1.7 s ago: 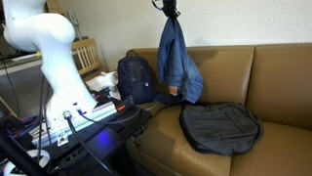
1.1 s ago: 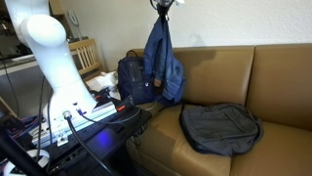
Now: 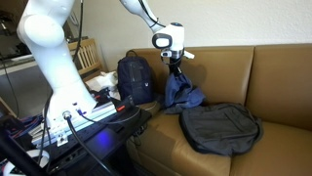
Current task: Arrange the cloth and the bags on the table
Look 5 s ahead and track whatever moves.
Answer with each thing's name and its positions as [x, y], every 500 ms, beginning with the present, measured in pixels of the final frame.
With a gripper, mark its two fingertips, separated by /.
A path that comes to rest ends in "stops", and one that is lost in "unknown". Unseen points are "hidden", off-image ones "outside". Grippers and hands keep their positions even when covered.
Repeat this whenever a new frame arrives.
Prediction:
gripper: [175, 80]/[176, 80] [178, 77]/[182, 78] [191, 70]/[202, 70] [209, 78]/[220, 80] [207, 87]/[218, 90] [204, 121]/[211, 131] [203, 123]/[210, 133] [190, 132]/[193, 143] [190, 132]/[192, 143] [190, 133]/[189, 145] [192, 137]/[189, 150]

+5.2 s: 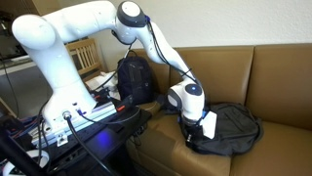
gray and black backpack: [220, 128] [221, 128] [227, 120] [231, 106] [230, 101] [228, 90] [222, 83] [210, 62] [192, 51] [180, 46] [151, 35]
gripper: [192, 138]/[190, 148] [192, 141]/[191, 144] [205, 126]/[205, 127] [215, 96]/[215, 97] [212, 86]/[212, 87] [204, 58]/[205, 59] [197, 53]/[198, 54] [188, 26]/[189, 27] [175, 16]/[176, 17] [162, 15]/[162, 16] [132, 3]/[133, 3]

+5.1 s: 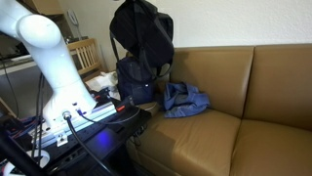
gray and black backpack: [143, 33] [136, 28] [119, 21] [114, 22] [112, 20] [99, 9] [98, 11] [106, 19] [116, 30] [126, 40] [136, 53]
gripper: [130, 2]/[131, 3] outside outside outside outside outside outside outside outside [114, 9]/[115, 9] [130, 27]/[131, 28]

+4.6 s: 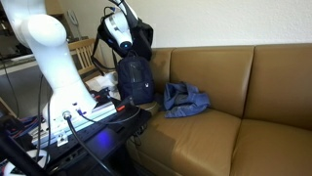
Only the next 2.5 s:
gray and black backpack: [128, 42] [138, 55] [143, 65] [144, 70] [145, 74] [147, 78]
navy blue backpack: [136, 80] [136, 81] [137, 82] [139, 86] [142, 92] [144, 98]
gripper: [118, 13]/[118, 13] [133, 31]/[133, 31] [139, 40]/[141, 44] [135, 41]/[141, 47] [136, 48]/[146, 53] [134, 14]/[144, 22]

